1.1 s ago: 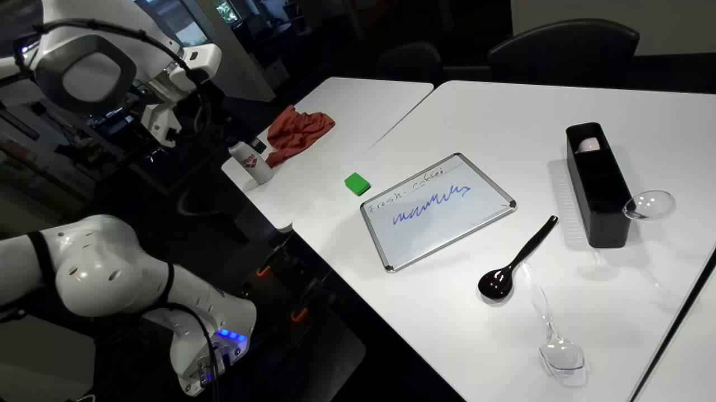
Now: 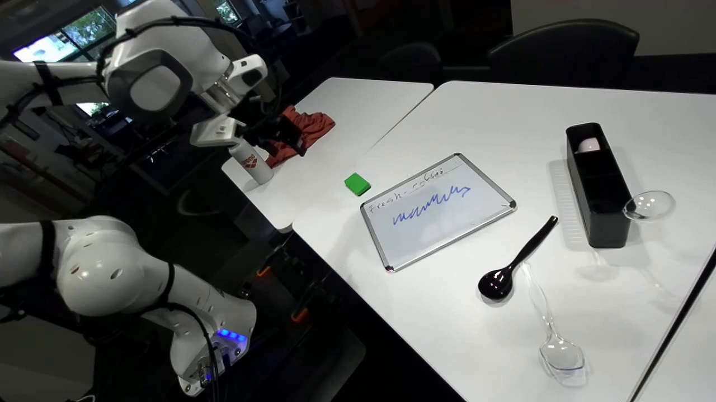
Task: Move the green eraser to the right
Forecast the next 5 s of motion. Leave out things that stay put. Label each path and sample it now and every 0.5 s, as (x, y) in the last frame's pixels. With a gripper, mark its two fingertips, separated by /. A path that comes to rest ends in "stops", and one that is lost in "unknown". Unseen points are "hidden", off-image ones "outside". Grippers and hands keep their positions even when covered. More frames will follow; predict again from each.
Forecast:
green eraser: (357, 184) (357, 184) (357, 184) (357, 184) (357, 184) (357, 184) (357, 184) (357, 184) (358, 182) (362, 180) (374, 195)
gripper: (304, 152)/(278, 153) (352, 154)/(324, 161) (346, 152)/(318, 161) (343, 153)/(321, 170) (363, 163)/(343, 181) (363, 166)/(344, 183) (363, 171)/(345, 188) (366, 175)/(349, 191) (366, 178)/(355, 188) (366, 173)/(354, 183) (383, 181)/(368, 190)

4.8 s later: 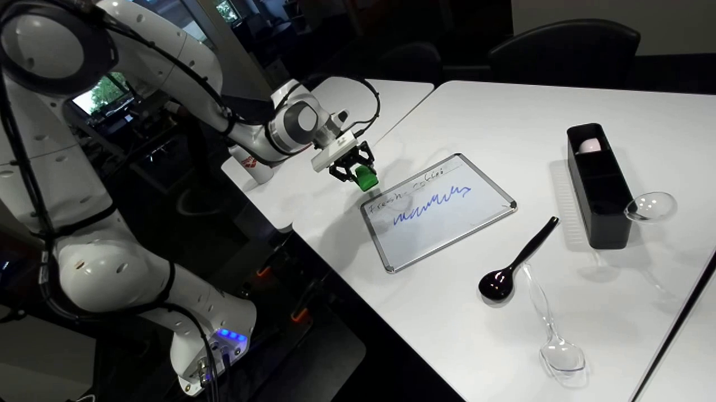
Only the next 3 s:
green eraser: (365, 178) (387, 221) (402, 253) (414, 273) (436, 287) (449, 293) (451, 296)
gripper: (374, 173)/(361, 183) (397, 208)/(380, 215) (412, 264)/(394, 262) (419, 277)/(400, 271) (450, 297)/(429, 289) (459, 296)/(437, 291) (458, 267)/(425, 263)

